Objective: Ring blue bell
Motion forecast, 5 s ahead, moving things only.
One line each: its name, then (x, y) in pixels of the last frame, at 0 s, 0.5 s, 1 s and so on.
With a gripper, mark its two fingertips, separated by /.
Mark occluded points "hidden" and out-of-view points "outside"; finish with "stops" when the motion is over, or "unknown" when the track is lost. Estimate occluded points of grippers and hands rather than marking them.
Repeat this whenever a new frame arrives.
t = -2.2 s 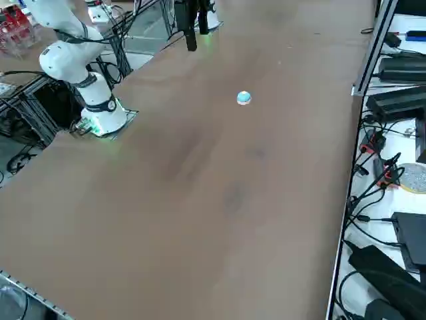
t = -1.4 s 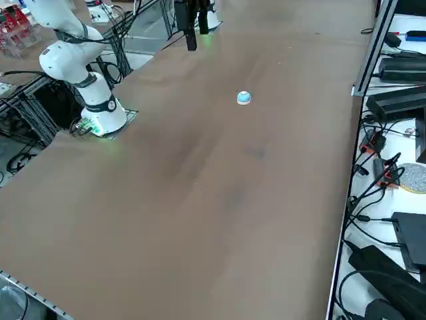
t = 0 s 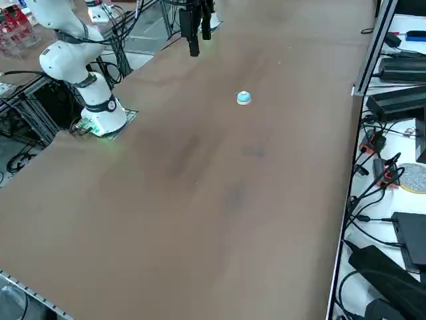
gripper: (194, 56)/(206, 41) (199, 58)/(207, 48) (202, 55)/(202, 54) (201, 55)/(202, 55) (211, 54)/(211, 54) (230, 49)/(230, 49) (244, 60)/(244, 60) (248, 69)/(248, 69) (248, 78)/(248, 78) (246, 86)/(246, 86) (245, 88)/(245, 88)

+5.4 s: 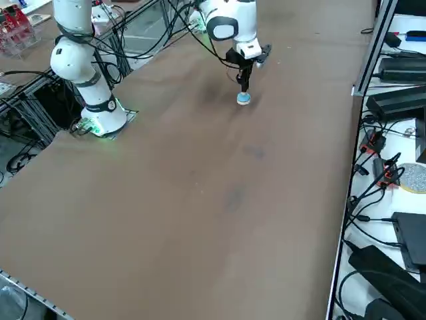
gripper: (245, 90)/(245, 90) (245, 91)/(245, 91) (245, 92)/(245, 92) (244, 94)/(244, 94) (245, 93)/(245, 93) (245, 93)/(245, 93) (246, 93)/(246, 93) (246, 91)/(246, 91) (243, 78)/(243, 78) (240, 61)/(241, 60) (237, 57)/(244, 50)

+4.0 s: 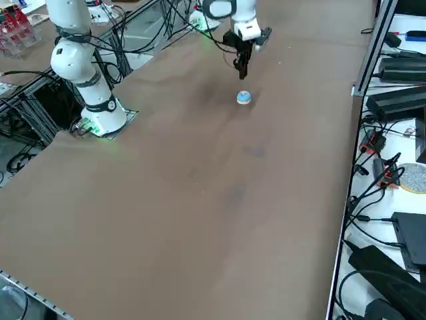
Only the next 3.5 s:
gripper: (243, 78)/(243, 78) (240, 61)/(241, 60) (237, 57)/(244, 50) (212, 56)/(226, 45) (198, 67)/(212, 55) (207, 61)/(219, 46) (195, 47)/(207, 34) (195, 52)/(208, 38)

